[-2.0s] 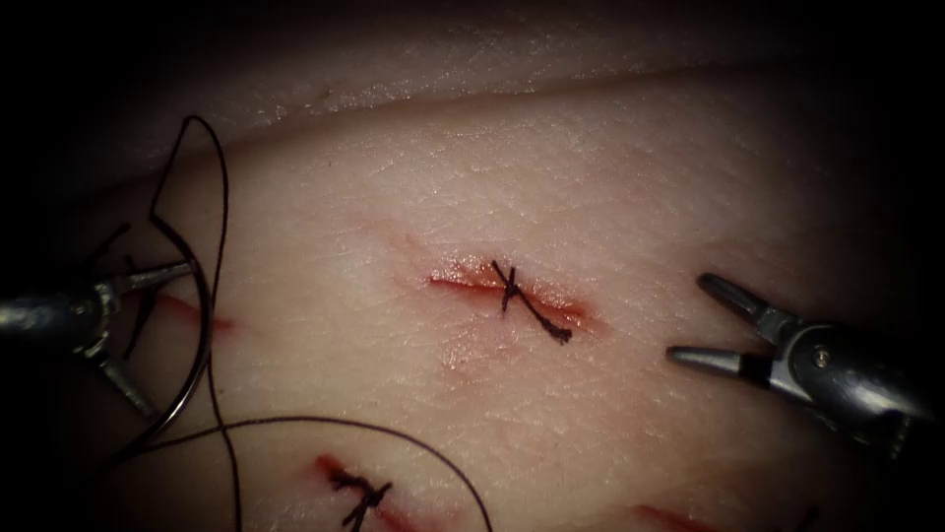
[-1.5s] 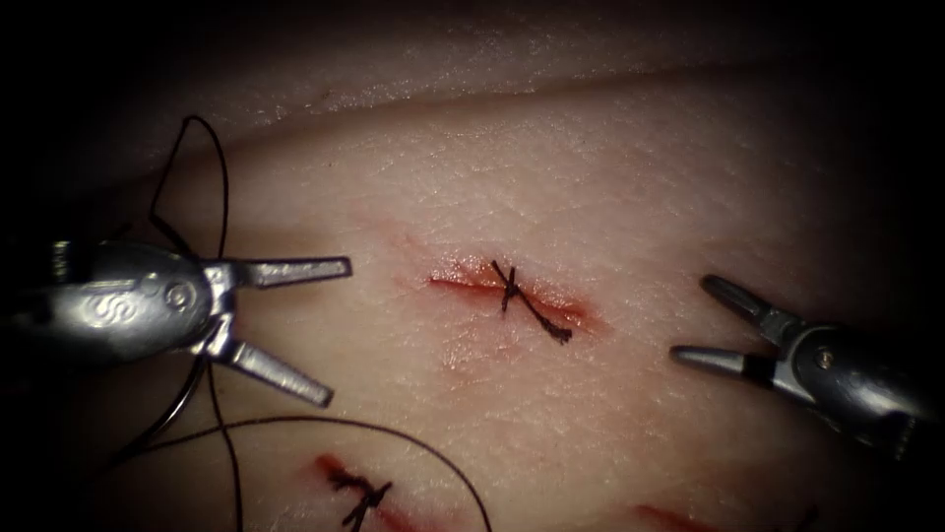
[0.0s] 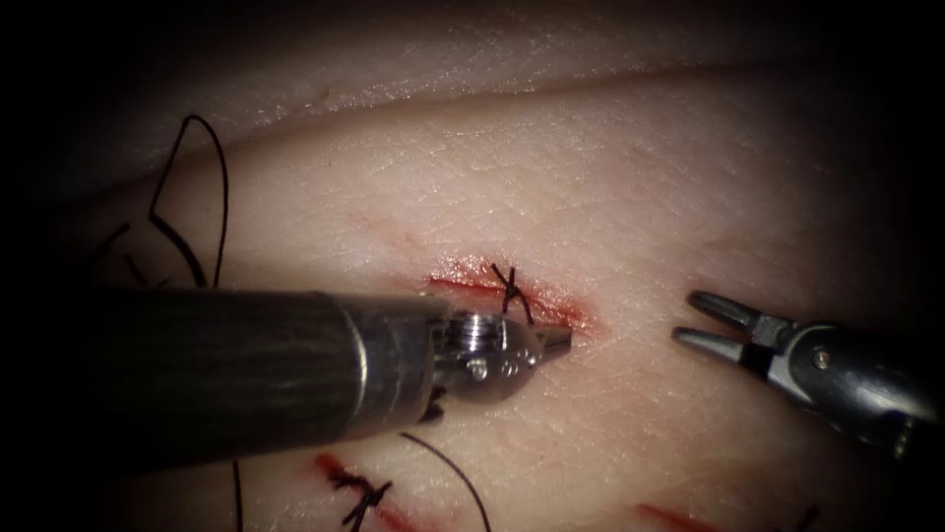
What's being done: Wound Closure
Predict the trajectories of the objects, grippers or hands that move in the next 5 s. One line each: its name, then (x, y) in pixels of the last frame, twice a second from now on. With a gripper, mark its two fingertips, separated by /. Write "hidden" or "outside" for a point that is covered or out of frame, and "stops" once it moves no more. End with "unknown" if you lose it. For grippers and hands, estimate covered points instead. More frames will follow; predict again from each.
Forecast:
frayed black suture tail: (549, 334) hidden hidden hidden hidden hidden hidden hidden hidden (446, 321) hidden
left gripper: (570, 335)/(569, 346) (544, 295)/(544, 310) (546, 300)/(544, 315) (537, 306)/(535, 321) (526, 305)/(523, 320) (517, 300)/(514, 315) (511, 298)/(509, 313) (508, 297)/(505, 312) (509, 313)/(506, 328) (484, 321)/(482, 335) (461, 246)/(459, 262)
right gripper: (690, 297)/(673, 334) (612, 312)/(609, 330) (565, 270)/(554, 351) (520, 262)/(507, 355) (462, 253)/(453, 344) (432, 250)/(425, 340) (425, 246)/(419, 334) (422, 241)/(415, 328) (411, 257)/(408, 305) (432, 249)/(426, 311) (544, 255)/(527, 344)

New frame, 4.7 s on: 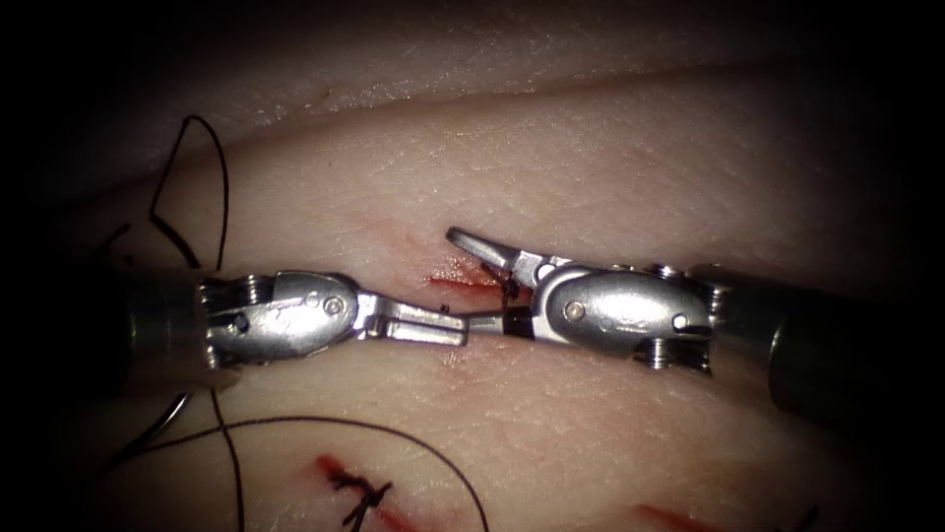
frayed black suture tail: (446, 321) hidden hidden hidden (371, 176) (345, 225) (339, 218) stops
left gripper: (467, 324)/(465, 338) (458, 195)/(455, 211) (446, 124)/(444, 139) (411, 145)/(407, 199) (375, 179)/(368, 262) (337, 241)/(326, 329) (306, 241)/(292, 366) (315, 251)/(302, 370) (379, 226)/(367, 341) (389, 227)/(379, 332) (399, 228)/(391, 324)
right gripper: (449, 233)/(439, 321) (607, 269)/(586, 359) (647, 273)/(622, 365) (643, 280)/(618, 372) (641, 286)/(616, 379) (640, 288)/(615, 383) (638, 295)/(612, 389) (635, 293)/(611, 389) (632, 284)/(621, 387) (649, 266)/(639, 372) (666, 247)/(657, 358)

